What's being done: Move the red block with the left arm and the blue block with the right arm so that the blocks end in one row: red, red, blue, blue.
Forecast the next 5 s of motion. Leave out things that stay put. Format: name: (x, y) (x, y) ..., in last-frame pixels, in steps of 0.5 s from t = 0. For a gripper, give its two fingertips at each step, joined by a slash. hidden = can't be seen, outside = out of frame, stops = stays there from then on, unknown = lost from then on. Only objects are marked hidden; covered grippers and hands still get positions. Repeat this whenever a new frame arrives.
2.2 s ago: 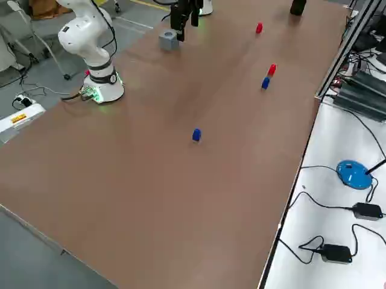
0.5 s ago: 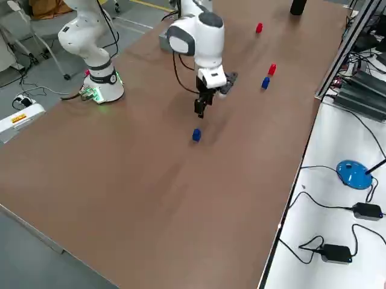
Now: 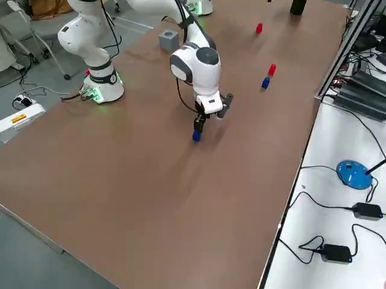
blue block: (197, 135) (196, 135) (196, 136) (196, 136) (196, 136) (197, 135) (197, 135) (204, 130) (212, 126) (219, 121) (227, 116)
red block: (259, 28) (259, 28) (259, 28) (259, 28) (259, 28) (259, 28) (259, 28) (261, 29) (263, 31) (267, 35) (271, 39)
left gripper: (197, 133)/(200, 128) (196, 135)/(199, 130) (195, 137)/(198, 133) (195, 137)/(198, 133) (196, 136)/(198, 132) (196, 135)/(198, 131) (196, 135)/(198, 131) (204, 130)/(206, 127) (211, 126)/(214, 122) (219, 121)/(221, 117) (226, 116)/(228, 112)
right gripper: (269, 2)/(271, 0) (265, 12)/(267, 10) (260, 23)/(263, 20) (259, 26)/(261, 23) (258, 27)/(261, 24) (259, 27)/(261, 24) (259, 27)/(262, 23) (261, 28)/(264, 25) (263, 30)/(266, 27) (267, 33)/(269, 30) (271, 37)/(274, 34)

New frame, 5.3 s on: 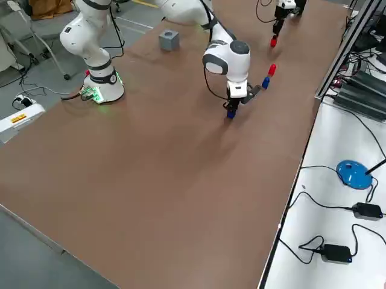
blue block: (231, 113) (236, 109) (241, 105) (246, 102) (251, 99) (254, 96) stops
red block: (274, 42) (276, 48) (276, 51) (277, 55) (277, 57) (279, 58) stops
left gripper: (230, 113)/(233, 109) (235, 108)/(237, 104) (240, 105)/(243, 101) (245, 102)/(248, 98) (250, 99)/(253, 95) (253, 96)/(256, 92) (255, 95)/(257, 92) (256, 96)/(258, 92) (255, 94)/(260, 90) (255, 93)/(261, 88) (253, 87)/(262, 79)
right gripper: (274, 40)/(276, 37) (276, 45)/(278, 42) (276, 49)/(279, 46) (277, 53)/(279, 50) (277, 55)/(280, 52) (279, 56)/(282, 53) (280, 56)/(282, 53) (280, 57)/(282, 54) (280, 57)/(283, 53) (280, 57)/(283, 53) (280, 55)/(284, 50)

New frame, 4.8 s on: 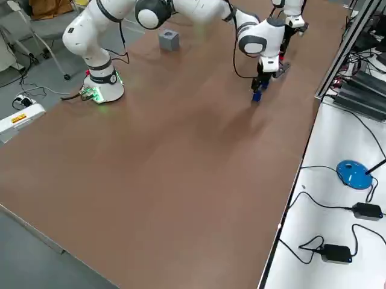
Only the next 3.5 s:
left gripper: (255, 93)/(262, 87) (251, 78)/(263, 68) (229, 67)/(243, 55) (203, 57)/(219, 43) (187, 50)/(203, 35) (184, 47)/(199, 32) (181, 44)/(196, 29) (180, 42)/(194, 27)
right gripper: (280, 57)/(283, 53) (281, 52)/(286, 46) outside outside outside outside outside outside

